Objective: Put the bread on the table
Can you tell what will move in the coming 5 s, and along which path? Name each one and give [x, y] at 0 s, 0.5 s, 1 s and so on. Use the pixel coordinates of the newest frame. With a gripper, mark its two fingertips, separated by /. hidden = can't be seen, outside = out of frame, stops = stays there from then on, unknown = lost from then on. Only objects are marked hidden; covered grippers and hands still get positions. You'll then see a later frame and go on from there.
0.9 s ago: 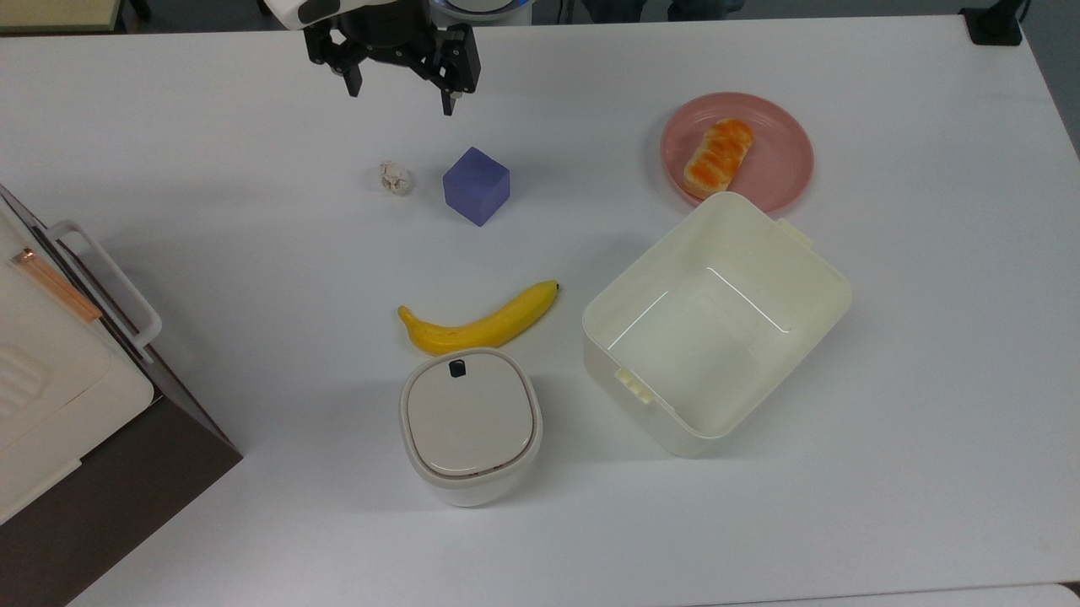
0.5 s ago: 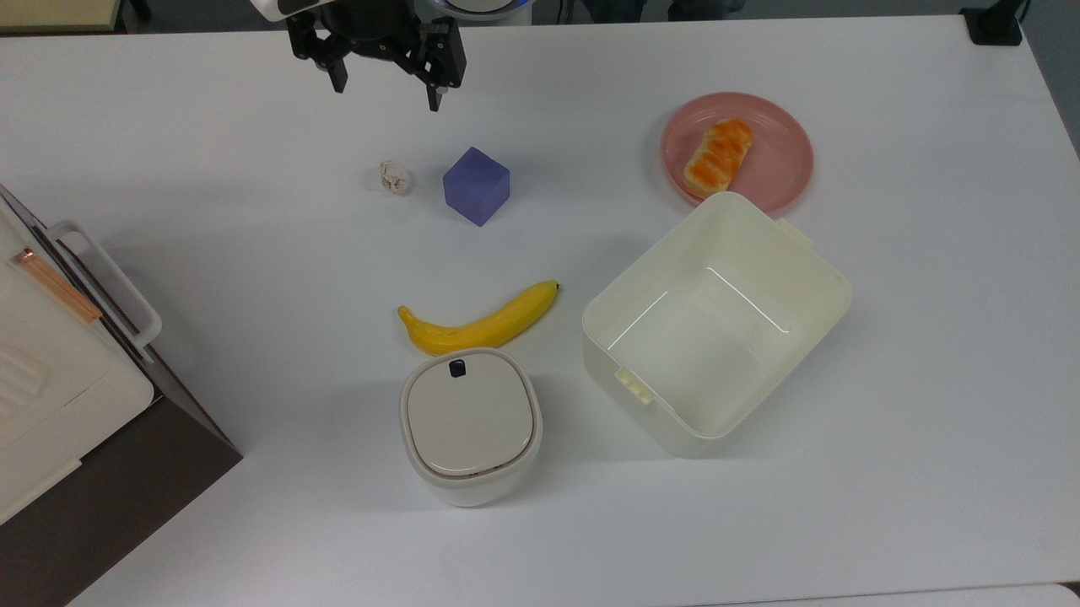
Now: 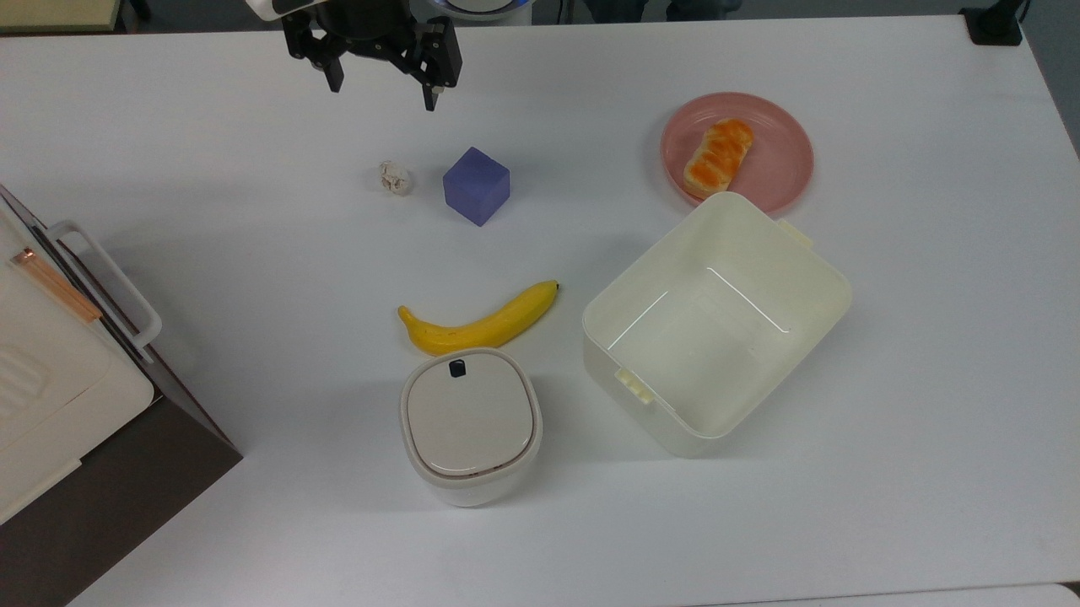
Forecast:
black robot gripper: [334, 93]/[430, 111] [333, 93]/[429, 110] [334, 94]/[430, 110] [332, 93]/[429, 108] [322, 94]/[419, 105] [331, 102]/[424, 108] [358, 103]/[449, 104] [446, 97]/[537, 99] [576, 108]/[663, 115] [679, 138]/[756, 151] [703, 158]/[776, 175]

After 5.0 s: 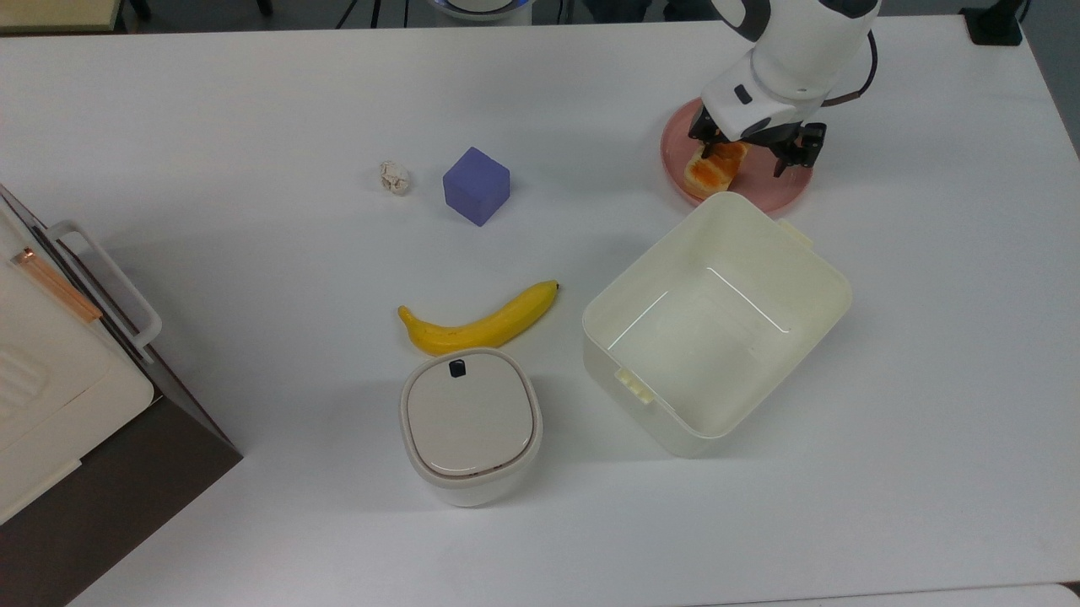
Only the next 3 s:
golden bread roll: [719, 158] [730, 165] [666, 174] [566, 195] [427, 232] [375, 223] [382, 226]
black robot gripper: [704, 158]/[776, 175] [720, 166]/[749, 174] [654, 171]/[679, 177] [544, 183]/[575, 189] [376, 191]/[434, 204] [301, 182]/[387, 201] [341, 115]/[435, 128]

